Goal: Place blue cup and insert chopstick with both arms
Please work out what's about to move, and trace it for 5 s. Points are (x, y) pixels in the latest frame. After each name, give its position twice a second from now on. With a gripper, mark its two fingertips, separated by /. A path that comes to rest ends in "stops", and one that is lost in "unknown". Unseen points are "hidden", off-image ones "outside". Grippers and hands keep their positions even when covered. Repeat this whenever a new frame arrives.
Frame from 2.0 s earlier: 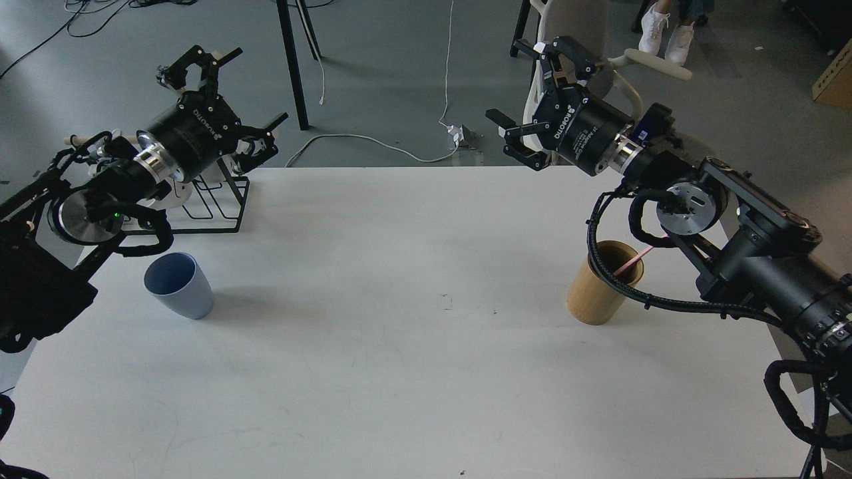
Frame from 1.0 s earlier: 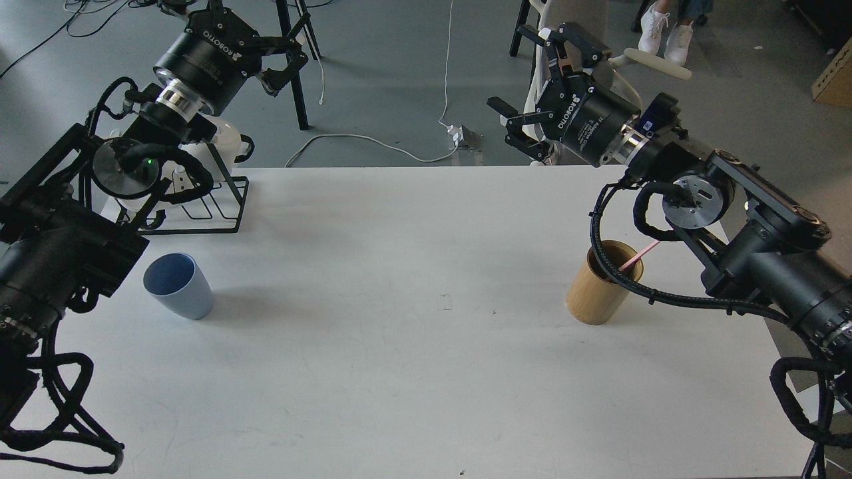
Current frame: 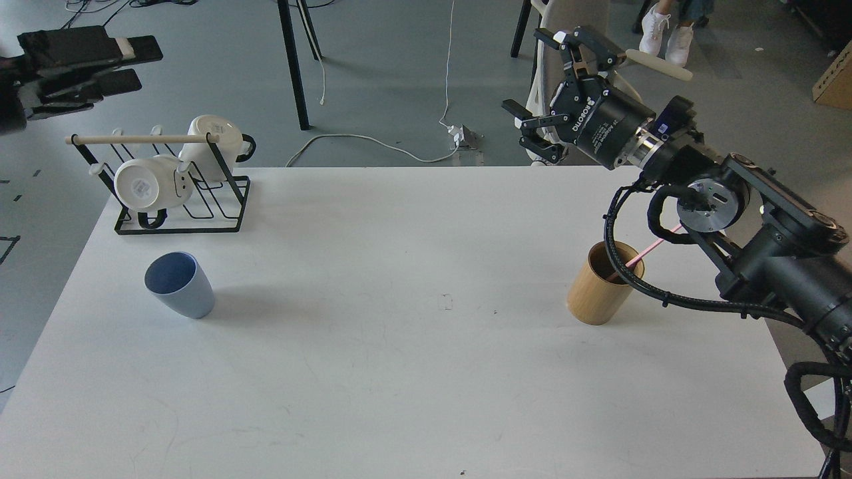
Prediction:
blue cup: (180, 285) (180, 285) (180, 285) (180, 285) (180, 285) (175, 285) (231, 249) (366, 238) (431, 277) (429, 283) (427, 289)
robot's left gripper: (151, 48)/(129, 80) (149, 190)/(107, 194) (150, 242)/(107, 242) (152, 262)/(112, 264) (153, 271)/(129, 272) (140, 281)/(140, 281) (176, 248)/(176, 248) (372, 218)/(372, 218) (426, 254)/(426, 254) (423, 260)/(422, 258) (423, 267)/(421, 262)
robot's right gripper: (534, 30)/(503, 97) (536, 33)/(505, 99) (539, 42)/(508, 107) (546, 48)/(516, 112) (549, 53)/(519, 116) (550, 59)/(521, 122) (573, 56)/(541, 117) (649, 5)/(603, 68) outside/(618, 62) outside/(623, 60) outside/(627, 61)

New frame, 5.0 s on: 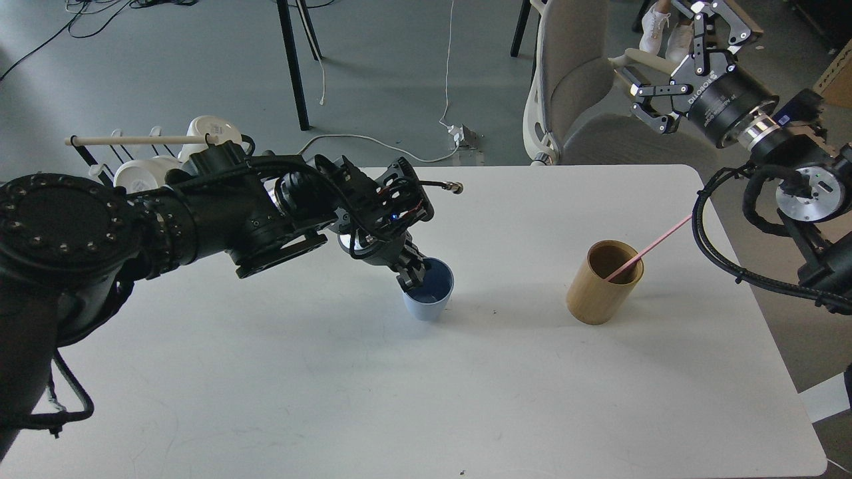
pink chopstick: (638, 257) (638, 257) (638, 257) (638, 257) (638, 257) (638, 257) (638, 257) (638, 257) (639, 254) (648, 233) (698, 127)
robot's left gripper: (423, 267)/(421, 262) (424, 278)/(417, 263) (436, 274)/(413, 237) (429, 200)/(394, 180) outside/(211, 35) outside/(172, 35) outside/(188, 54) (139, 9)/(186, 68) (141, 16)/(187, 74) (142, 20)/(188, 78) (145, 34)/(189, 90)
robot's right gripper: outside/(627, 61) outside/(625, 61) outside/(619, 59) outside/(627, 24) outside (803, 21)/(811, 51) (722, 164)/(741, 184) (675, 215)/(682, 221) (662, 227)/(664, 229) (670, 209)/(670, 209) (751, 100)/(751, 100)

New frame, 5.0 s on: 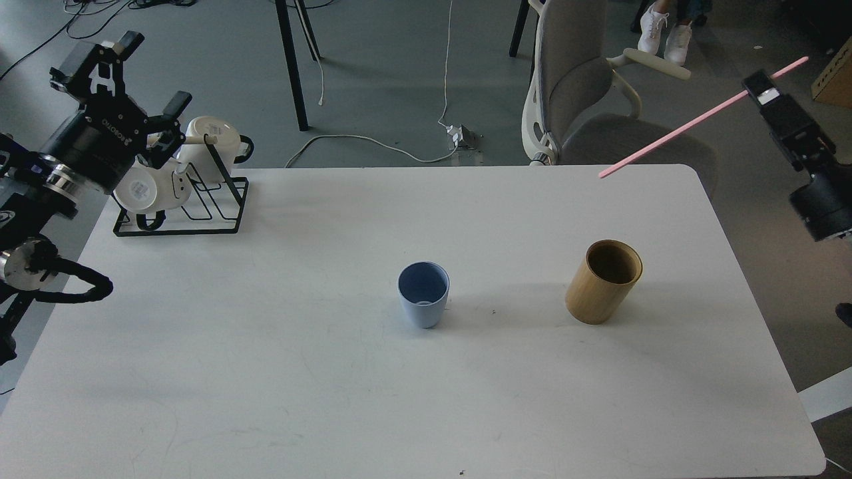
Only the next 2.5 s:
pink chopstick: (703, 117) (502, 154) (461, 192) (445, 219) (436, 250) (435, 256)
robot's left gripper: (142, 41)/(186, 96) (143, 91)/(182, 140) (151, 102)/(189, 150) (151, 102)/(188, 151) (151, 103)/(189, 151) (150, 90)/(189, 139)
robot's right gripper: (753, 78)/(753, 78) (526, 95)/(526, 95) (463, 152)/(463, 152) (446, 180)/(446, 180) (423, 203)/(453, 189) (440, 122)/(470, 125)

